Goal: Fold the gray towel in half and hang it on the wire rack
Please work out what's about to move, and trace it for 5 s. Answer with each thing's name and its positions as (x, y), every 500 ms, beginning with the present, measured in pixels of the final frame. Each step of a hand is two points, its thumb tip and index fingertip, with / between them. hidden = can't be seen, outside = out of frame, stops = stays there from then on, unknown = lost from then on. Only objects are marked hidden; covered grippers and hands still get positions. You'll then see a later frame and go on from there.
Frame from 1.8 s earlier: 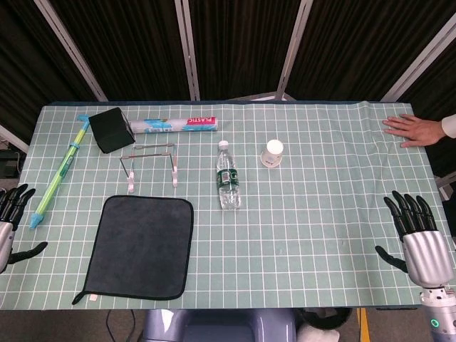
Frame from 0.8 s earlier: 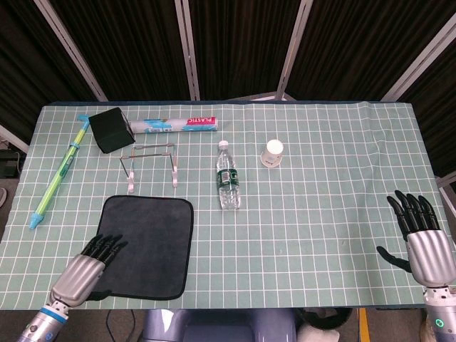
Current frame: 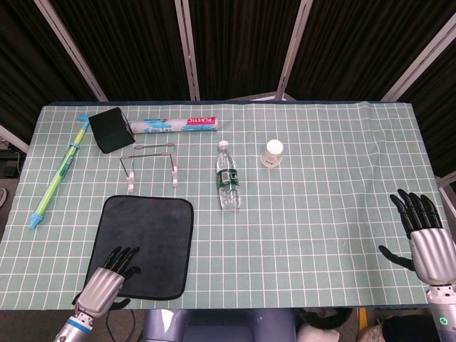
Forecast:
gray and blue towel: (140, 247) (140, 247) (140, 247) (140, 247) (140, 247) (140, 246) (140, 247) (142, 241) (145, 231) (145, 227) (145, 224)
left robot hand: (130, 300)/(140, 271) (134, 300)/(142, 272) (133, 298)/(140, 273) (132, 295)/(140, 274) (131, 291)/(139, 274) (130, 288)/(138, 276) (130, 284)/(136, 278) (137, 262)/(142, 255) (141, 229)/(147, 223) (143, 217)/(149, 210) (145, 207)/(152, 200)
right robot hand: (380, 247)/(391, 195) (380, 246)/(392, 194) (381, 245)/(393, 194) (382, 245)/(394, 194) (381, 245)/(394, 194) (381, 246)/(393, 194) (381, 246)/(393, 194) (382, 244)/(393, 193) (383, 241)/(394, 190) (385, 239)/(396, 188) (386, 239)/(398, 187)

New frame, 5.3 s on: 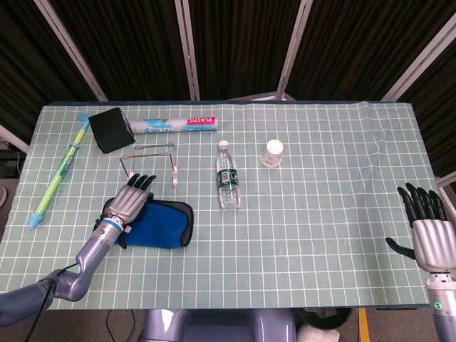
left robot hand: (146, 204)/(152, 197) (147, 204)/(154, 197) (147, 219)/(162, 184) (154, 227)/(172, 200) (173, 218)/(186, 203) (180, 213)/(188, 203) (181, 212)/(189, 203) (181, 211)/(188, 203) (180, 206)/(186, 199) (177, 205)/(185, 193) (172, 213)/(188, 181)
right robot hand: (386, 239)/(398, 187) (387, 239)/(399, 187) (386, 239)/(399, 189) (388, 240)/(400, 189) (391, 238)/(406, 187) stops

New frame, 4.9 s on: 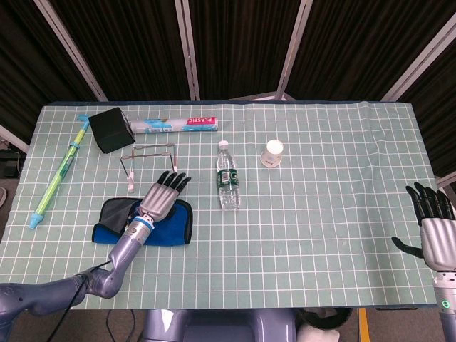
left robot hand: (175, 210)/(190, 178) (160, 223)/(179, 194) (121, 229)/(132, 207) (114, 231)/(123, 213) (112, 229)/(119, 211) (104, 225)/(110, 207) (100, 209)/(103, 173) (100, 206)/(107, 179) (109, 206)/(115, 189) (114, 207)/(118, 195) (114, 207)/(118, 197)
right robot hand: (392, 238)/(407, 187) (390, 240)/(403, 189) (388, 241)/(402, 189) (388, 240)/(402, 188) (388, 240)/(401, 188) (386, 240)/(398, 188) (385, 240)/(397, 188) (385, 240)/(396, 189) stops

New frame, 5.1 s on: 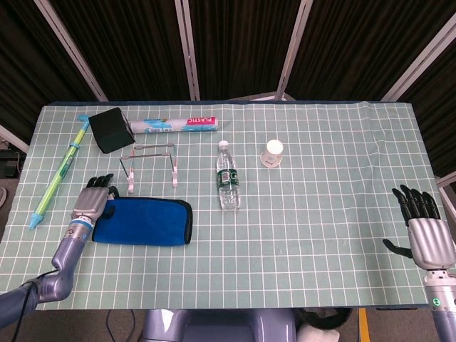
gray and blue towel: (142, 221) (142, 221) (142, 223) (141, 223) (141, 221) (141, 214) (134, 203) (128, 186) (135, 167) (141, 159) (142, 160)
left robot hand: (114, 207)/(118, 197) (113, 207)/(116, 197) (112, 207)/(114, 202) (111, 207)/(113, 202) (110, 204)/(113, 198) (110, 195)/(112, 189) (106, 183)/(108, 177) (104, 164)/(108, 157) (117, 141)/(123, 133) (129, 129)/(136, 121) (139, 128)/(145, 119)

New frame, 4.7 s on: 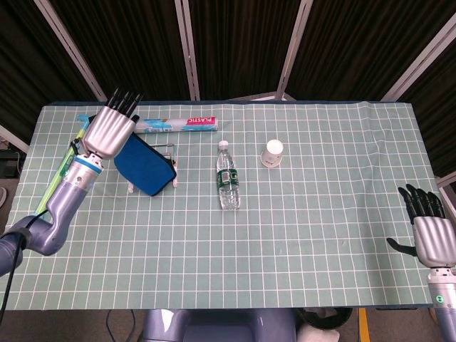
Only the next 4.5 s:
gray and blue towel: (140, 158) (144, 161) (145, 166) (143, 164) (140, 153) (143, 153) (144, 161) (144, 169) stops
left robot hand: (131, 128)/(138, 120) (145, 128)/(150, 119) (151, 133)/(157, 126) (144, 127)/(150, 119) (138, 115)/(143, 107) (145, 117)/(150, 107) (151, 127)/(156, 103) (141, 139)/(147, 94) (110, 153)/(112, 108) (73, 203)/(68, 150)

